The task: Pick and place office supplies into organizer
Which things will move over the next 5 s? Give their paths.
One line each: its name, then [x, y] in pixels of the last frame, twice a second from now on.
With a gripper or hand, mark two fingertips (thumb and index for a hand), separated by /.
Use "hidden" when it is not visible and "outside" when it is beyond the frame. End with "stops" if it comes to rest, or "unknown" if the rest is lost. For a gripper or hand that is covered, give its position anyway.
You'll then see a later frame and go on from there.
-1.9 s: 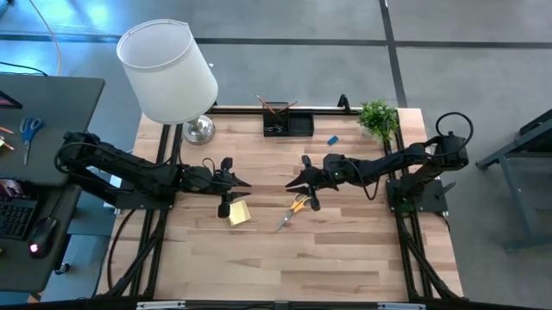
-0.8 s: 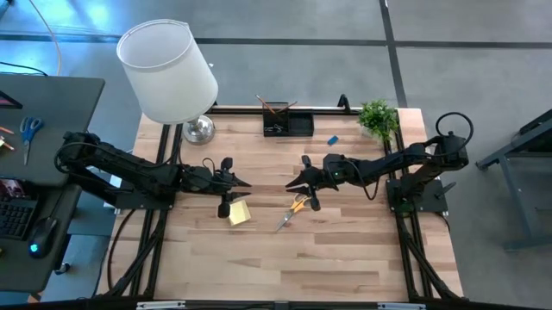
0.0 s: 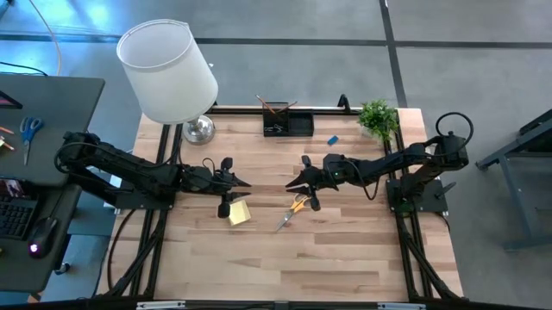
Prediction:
yellow-handled scissors: [294, 209] [294, 209] [294, 209] [294, 209] [294, 209] [294, 209] [293, 209] [292, 209] [288, 201] [293, 187] [293, 186]
robot's right gripper: [286, 191]/[286, 188] [286, 191]/[286, 188] [287, 193]/[286, 190] [304, 210]/[303, 208] [304, 201]/[302, 194] [306, 200]/[304, 193] [306, 204]/[304, 197] [306, 204]/[306, 201] [302, 196]/[302, 196] [306, 179]/[306, 179] [307, 180]/[307, 180]

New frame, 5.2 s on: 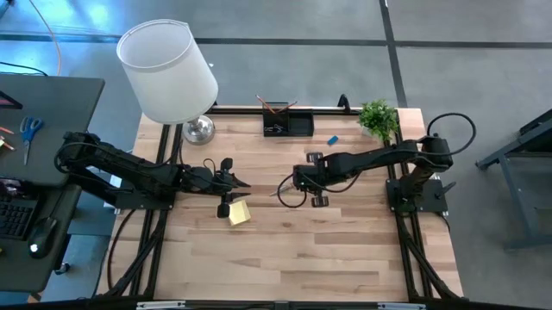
robot's right gripper: [309, 182]/[309, 182] [311, 191]/[311, 188] [312, 191]/[312, 187] [312, 192]/[312, 191] [313, 193]/[313, 193] [309, 166]/[309, 166] [314, 169]/[314, 169] [310, 169]/[310, 166] [310, 173]/[311, 168] [311, 173]/[311, 173] [307, 161]/[307, 161]

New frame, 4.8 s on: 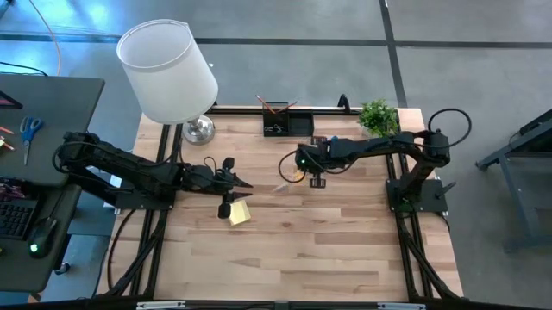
yellow-handled scissors: [294, 177] [295, 177] [295, 177] [296, 179] [299, 173] [304, 162] [304, 160] [303, 160] [303, 160] [306, 163] [310, 161]
robot's left gripper: [252, 188]/[252, 194] [260, 182]/[259, 186] [280, 189]/[277, 194] [280, 185]/[279, 193] [280, 185]/[279, 194] [271, 184]/[271, 193] [267, 191]/[266, 201] [266, 191]/[265, 200] [270, 189]/[269, 198] stops
robot's right gripper: [310, 164]/[310, 164] [306, 160]/[306, 160] [304, 163]/[304, 163] [304, 165]/[304, 165] [302, 175]/[302, 175] [299, 176]/[297, 172] [297, 170]/[294, 164] [301, 157]/[299, 151] [313, 150]/[316, 146] [314, 153]/[318, 150] [314, 151]/[314, 151]

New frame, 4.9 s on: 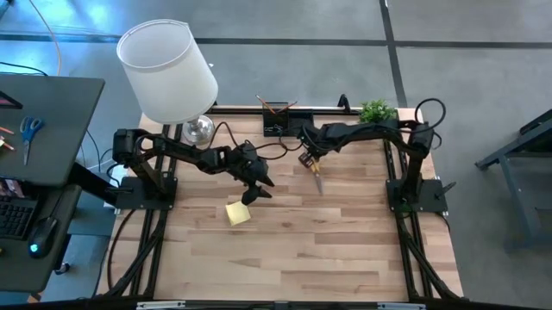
yellow-handled scissors: [314, 166] [294, 139] [285, 98] [281, 91] [277, 90] [273, 100] [271, 107] [272, 109] [276, 109] stops
hand on the right: outside outside outside outside [307, 290]/[313, 278] [302, 297]/[308, 286] [300, 303]/[306, 292] [302, 305]/[309, 296] [311, 304]/[318, 293] [322, 302]/[329, 287] [328, 307]/[336, 294]
robot's left gripper: [273, 187]/[271, 197] [269, 179]/[267, 190] [256, 159]/[255, 172] [259, 151]/[258, 164] [258, 155]/[257, 167] [259, 161]/[258, 174] stops
robot's right gripper: [314, 152]/[315, 151] [298, 133]/[298, 133] [290, 80]/[290, 80] [282, 69]/[282, 69] [280, 77]/[282, 76] [273, 86]/[275, 84] [269, 102]/[270, 98] [270, 98]/[274, 89] [280, 99]/[284, 90] [288, 105]/[295, 92] [295, 112]/[301, 100]

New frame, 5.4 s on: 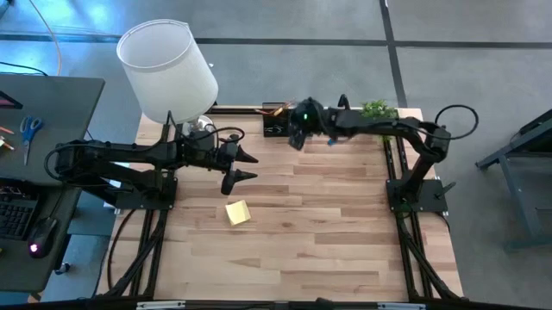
robot's left gripper: [258, 162]/[257, 175] [253, 161]/[253, 174] [241, 161]/[240, 175] stops
robot's right gripper: [289, 129]/[295, 117] [283, 148]/[289, 137] [304, 142]/[313, 133] [329, 137]/[337, 134] [328, 141]/[336, 136] [325, 138]/[335, 133] [324, 150]/[333, 144] [324, 177]/[331, 170] [330, 160]/[339, 153] [325, 162]/[333, 155] [330, 158]/[337, 153]

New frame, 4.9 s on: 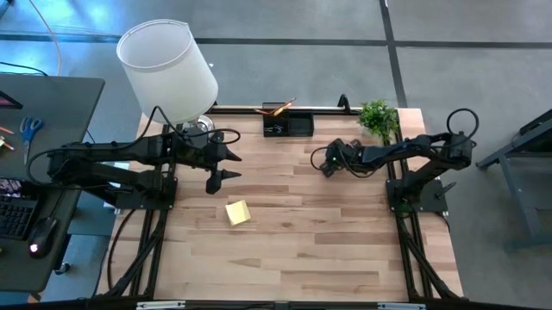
robot's left gripper: [241, 161]/[241, 174] [241, 161]/[240, 174] [241, 161]/[240, 174] [242, 161]/[241, 174] [241, 162]/[240, 175] [241, 162]/[240, 175] [240, 162]/[240, 175] [239, 163]/[239, 176] [233, 169]/[232, 181] [228, 171]/[228, 183] [226, 171]/[227, 183]
robot's right gripper: [329, 158]/[337, 152] [330, 158]/[334, 155] [318, 154]/[320, 152] [289, 137]/[291, 134] [274, 130]/[276, 126] [276, 126]/[278, 122] [275, 130]/[279, 122] [271, 155]/[274, 146] [261, 197]/[264, 188] [247, 217]/[252, 210] [245, 223]/[251, 217]

